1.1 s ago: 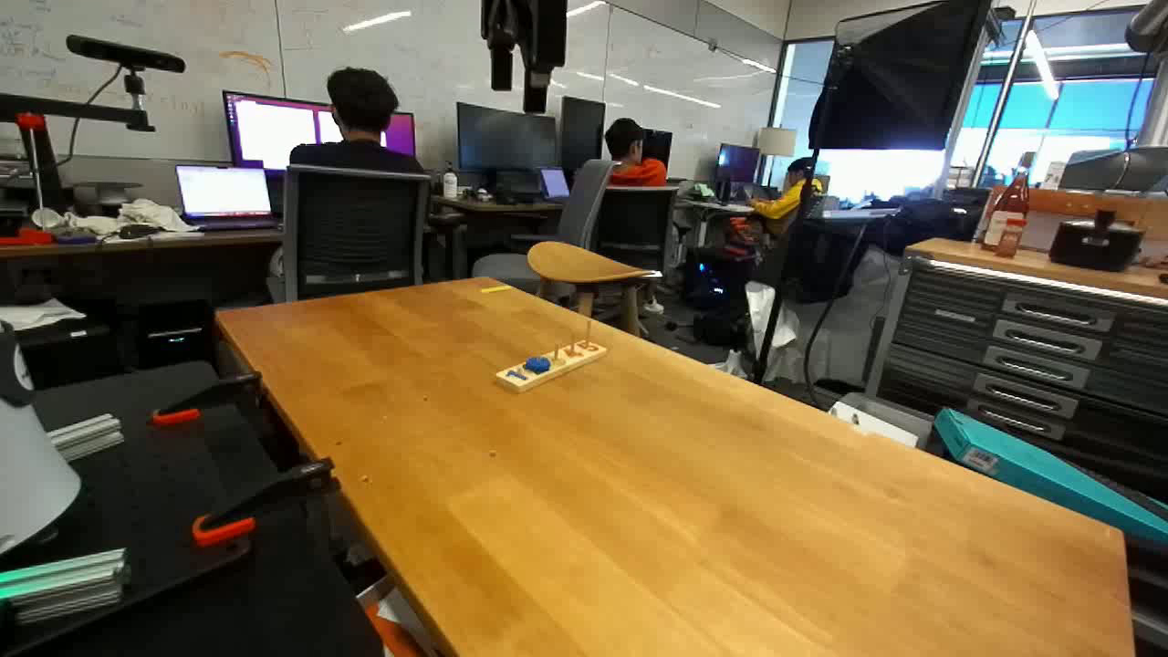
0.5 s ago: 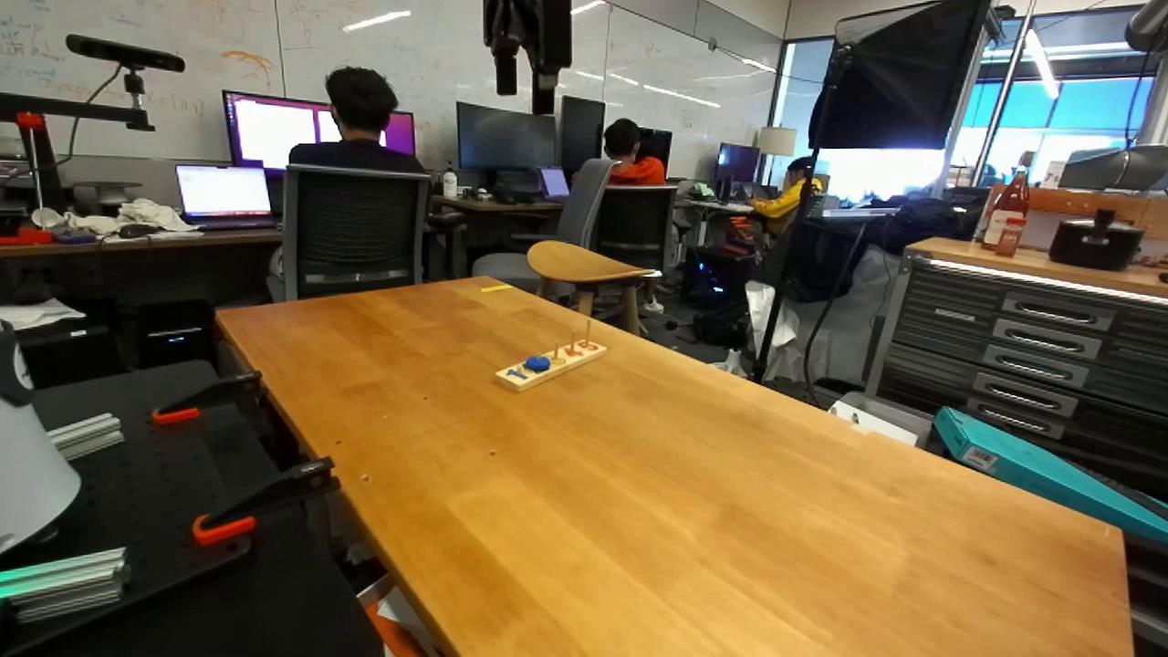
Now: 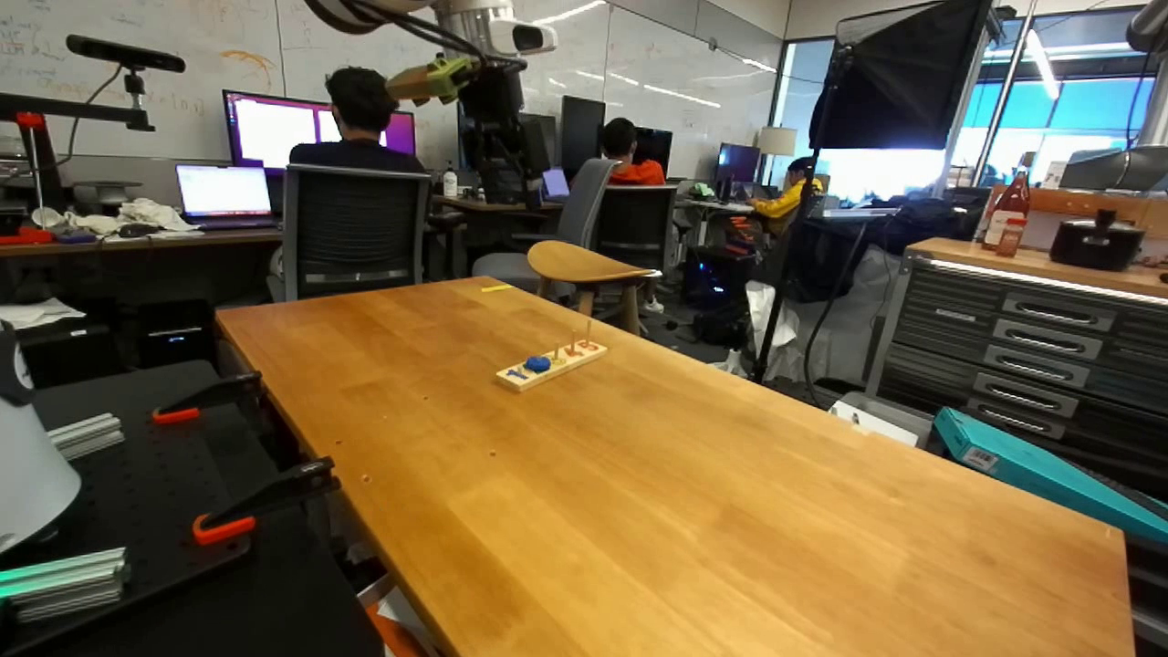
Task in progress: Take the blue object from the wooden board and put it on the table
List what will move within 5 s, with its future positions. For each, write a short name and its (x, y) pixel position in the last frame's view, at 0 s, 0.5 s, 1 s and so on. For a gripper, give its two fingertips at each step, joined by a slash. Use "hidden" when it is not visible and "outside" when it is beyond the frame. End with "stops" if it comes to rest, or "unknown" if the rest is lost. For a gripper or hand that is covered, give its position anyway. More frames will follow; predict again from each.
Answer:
blue disc: (537, 365) (537, 365) (537, 365) (536, 365) (535, 364) (535, 363) (533, 362) (540, 329) (577, 322) (587, 346) (594, 375)
gripper: (534, 210)/(496, 205) (541, 291)/(506, 284) (566, 324)/(534, 312) (561, 359)/(530, 343) (553, 366)/(523, 349) (544, 369)/(527, 359) (542, 367)/(527, 359) (545, 339)/(531, 332) (584, 323)/(569, 317) (598, 363)/(581, 356) (595, 348)/(562, 336)

